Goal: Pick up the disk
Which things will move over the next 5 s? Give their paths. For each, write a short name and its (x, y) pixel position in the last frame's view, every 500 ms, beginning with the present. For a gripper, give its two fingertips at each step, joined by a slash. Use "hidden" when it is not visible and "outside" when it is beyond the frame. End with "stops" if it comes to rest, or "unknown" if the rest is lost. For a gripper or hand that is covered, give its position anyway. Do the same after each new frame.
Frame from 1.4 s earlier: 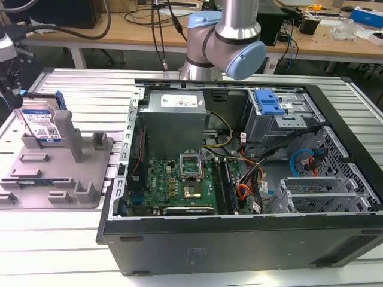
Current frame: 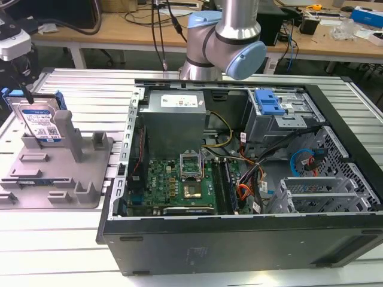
gripper: (6, 109)/(32, 103) (6, 110)/(32, 103) (7, 111)/(32, 102) (7, 113)/(32, 102) (8, 114)/(32, 102) (9, 115)/(31, 101) (10, 116)/(30, 101) (12, 117)/(29, 100) (12, 117)/(29, 100) (13, 117)/(28, 100) (15, 108)/(28, 93)

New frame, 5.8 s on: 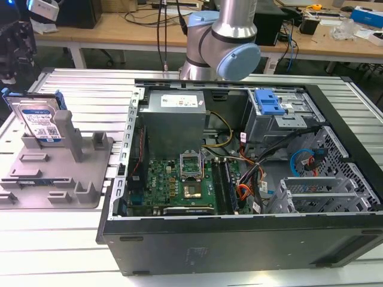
gripper: (18, 93)/(29, 83) (8, 91)/(20, 80) (2, 89)/(14, 78) (2, 89)/(14, 78) (3, 89)/(15, 79) (4, 91)/(16, 80) (6, 92)/(17, 81) (8, 94)/(19, 84) (11, 97)/(22, 87) (13, 100)/(24, 89) (15, 102)/(25, 91)

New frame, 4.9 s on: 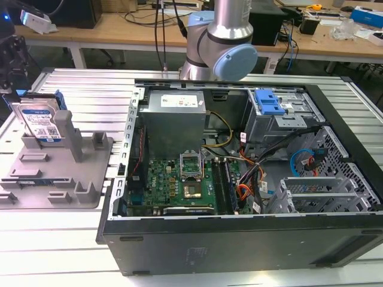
gripper: (15, 102)/(25, 90) (16, 103)/(26, 91) (16, 104)/(26, 92) (16, 105)/(26, 93) (17, 106)/(26, 94) (17, 108)/(27, 96) (18, 109)/(27, 97) (18, 110)/(27, 97) (19, 111)/(27, 99) (22, 111)/(26, 102) (22, 111)/(26, 102)

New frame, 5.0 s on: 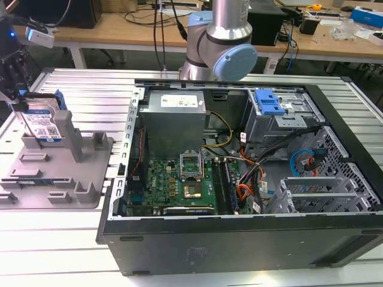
hard disk in blue caddy: (41, 118) (41, 118) (41, 118) (41, 118) (38, 110) (32, 99) (27, 86) (22, 74) (18, 62) (14, 51) (10, 40)
gripper: (22, 111)/(26, 102) (22, 111)/(26, 102) (22, 111)/(26, 102) (22, 111)/(26, 102) (17, 102)/(21, 93) (9, 88)/(13, 79) (4, 73)/(6, 64) (0, 61)/(0, 52) outside outside outside

